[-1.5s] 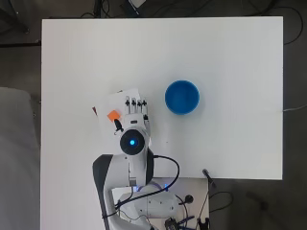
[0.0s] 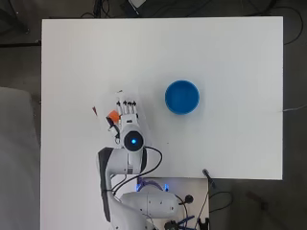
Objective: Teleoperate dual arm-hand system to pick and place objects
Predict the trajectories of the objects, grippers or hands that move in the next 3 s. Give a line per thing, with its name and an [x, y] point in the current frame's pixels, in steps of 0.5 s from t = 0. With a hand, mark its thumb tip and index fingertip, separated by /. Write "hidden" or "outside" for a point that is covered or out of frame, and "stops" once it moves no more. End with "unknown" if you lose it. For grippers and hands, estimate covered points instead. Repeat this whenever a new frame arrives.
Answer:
orange cube: [114, 116] [113, 118] [116, 110] [143, 91] [175, 92] [175, 100] hidden
five-fingered robot hand: [107, 118]/[118, 98] [107, 125]/[111, 107] [112, 113]/[114, 101] [137, 93]/[144, 81] [169, 93]/[178, 83] [163, 96]/[176, 85] [154, 88]/[173, 75]

